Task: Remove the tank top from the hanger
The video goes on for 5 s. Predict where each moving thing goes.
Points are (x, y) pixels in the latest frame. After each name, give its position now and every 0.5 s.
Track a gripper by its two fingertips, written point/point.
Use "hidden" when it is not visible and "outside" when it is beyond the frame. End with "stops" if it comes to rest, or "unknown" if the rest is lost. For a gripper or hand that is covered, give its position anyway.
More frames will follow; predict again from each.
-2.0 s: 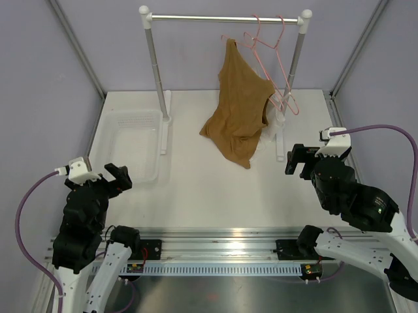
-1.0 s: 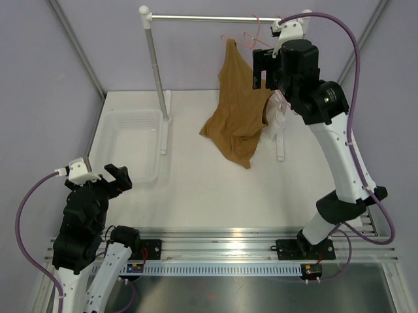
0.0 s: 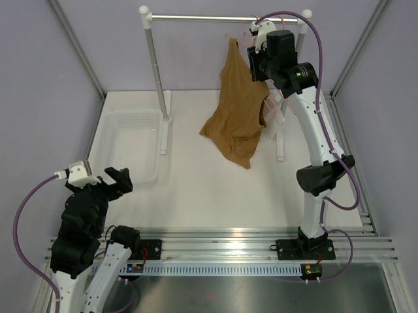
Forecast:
brown tank top: (237, 108) (235, 109) (234, 108) (240, 124) (246, 165) (248, 170) (248, 171) (247, 173) (237, 170) (236, 177) (236, 192)
pink wire hanger: (252, 63) (247, 64) (247, 63) (252, 94) (256, 148) (257, 155) (255, 155) (253, 156) (251, 168) (243, 151) (250, 93)
robot's left gripper: (101, 176)/(126, 168) (102, 176)/(126, 168) (102, 176)/(127, 168) (109, 162)/(134, 157) (179, 143)/(200, 144) (210, 137)/(230, 140) (218, 134)/(233, 136) (223, 137)/(223, 137) (192, 129)/(192, 129) (201, 154)/(201, 154) (203, 185)/(203, 185)
robot's right gripper: (251, 71)/(259, 68) (252, 67)/(252, 67) (253, 61)/(253, 61) (258, 94)/(258, 94) (264, 155)/(264, 155) (266, 161)/(266, 161) (263, 161)/(263, 161) (262, 162)/(262, 162) (263, 175)/(263, 175) (257, 167)/(257, 167) (261, 112)/(261, 112)

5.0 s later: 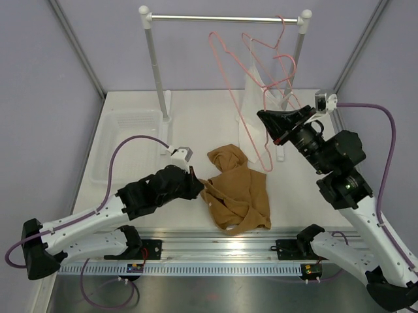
brown tank top: (236, 192) (233, 196) (233, 196) (233, 196) (233, 196) (232, 196) (229, 195) (180, 145) (131, 139) (138, 142) (135, 151)
pink wire hanger: (250, 93) (255, 85) (251, 54) (242, 58) (247, 66) (243, 60) stops
robot's left gripper: (203, 185)/(203, 185) (162, 171)/(185, 176) (144, 177)/(168, 181) (151, 176)/(176, 180) (198, 175)/(220, 183) (225, 186)/(245, 195) (229, 190)/(229, 190) (175, 121)/(175, 121) (114, 105)/(114, 105) (124, 122)/(124, 122) (106, 129)/(133, 123)
robot's right gripper: (261, 111)/(261, 111) (260, 89)/(260, 89) (253, 50)/(253, 50) (241, 67)/(253, 66) (274, 76)/(303, 71) (266, 159)/(282, 143) (276, 169)/(292, 151) (278, 168)/(296, 151) (273, 167)/(290, 151) (266, 158)/(283, 145) (281, 136)/(307, 133)

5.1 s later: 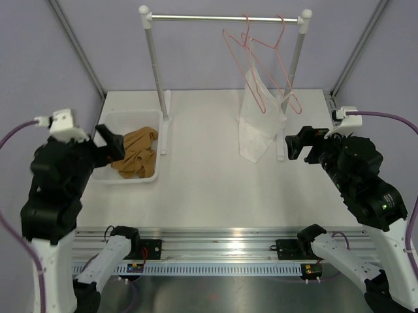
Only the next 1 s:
robot's left gripper: (94, 141)/(123, 135) (81, 182)/(111, 174) (84, 184)/(113, 176)
robot's right gripper: (287, 137)/(315, 136) (303, 156)/(332, 157) (306, 160)/(335, 162)

